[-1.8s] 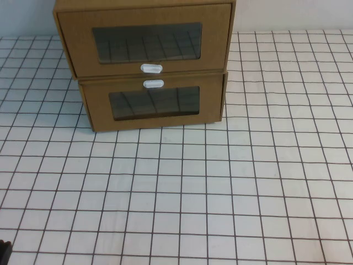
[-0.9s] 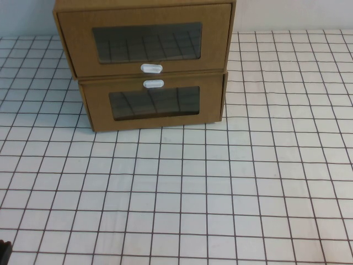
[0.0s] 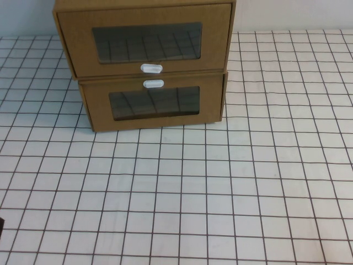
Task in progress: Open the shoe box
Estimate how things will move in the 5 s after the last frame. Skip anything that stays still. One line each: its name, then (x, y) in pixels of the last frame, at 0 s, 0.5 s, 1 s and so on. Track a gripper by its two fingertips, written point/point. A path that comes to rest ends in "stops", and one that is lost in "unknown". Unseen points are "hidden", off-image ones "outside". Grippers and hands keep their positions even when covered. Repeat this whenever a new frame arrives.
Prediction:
brown cardboard shoe box drawer with window: (147, 26) (147, 26) (147, 26) (147, 26) (147, 26) (147, 26) (147, 27) (147, 28) (148, 29) (148, 33) (149, 34)
left gripper: (0, 218)/(3, 220) (20, 190)/(28, 192) outside outside outside outside outside outside outside (109, 1)/(104, 4) (109, 1)/(104, 4)
right gripper: outside outside outside outside outside outside outside (253, 137)/(255, 145) (187, 104)/(183, 125) (158, 77)/(153, 100) (154, 68)/(151, 84)

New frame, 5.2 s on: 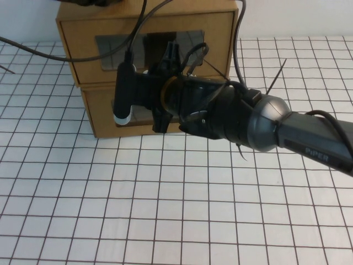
brown cardboard shoe box drawer with window: (149, 34) (148, 33) (148, 36) (149, 55) (154, 82) (150, 90) stops
left gripper: (109, 1)/(104, 4) (109, 1)/(104, 4) (109, 1)/(104, 4) outside outside outside (55, 21)/(53, 32) (11, 187)/(12, 192) (0, 222)/(4, 224) (1, 216)/(7, 217) (2, 218)/(10, 219)
right gripper: (152, 68)/(150, 81) (151, 69)/(150, 78) (151, 75)/(150, 83) (153, 107)/(152, 114) (162, 148)/(161, 156) (168, 149)/(164, 171) (281, 106)/(284, 117) outside outside outside outside

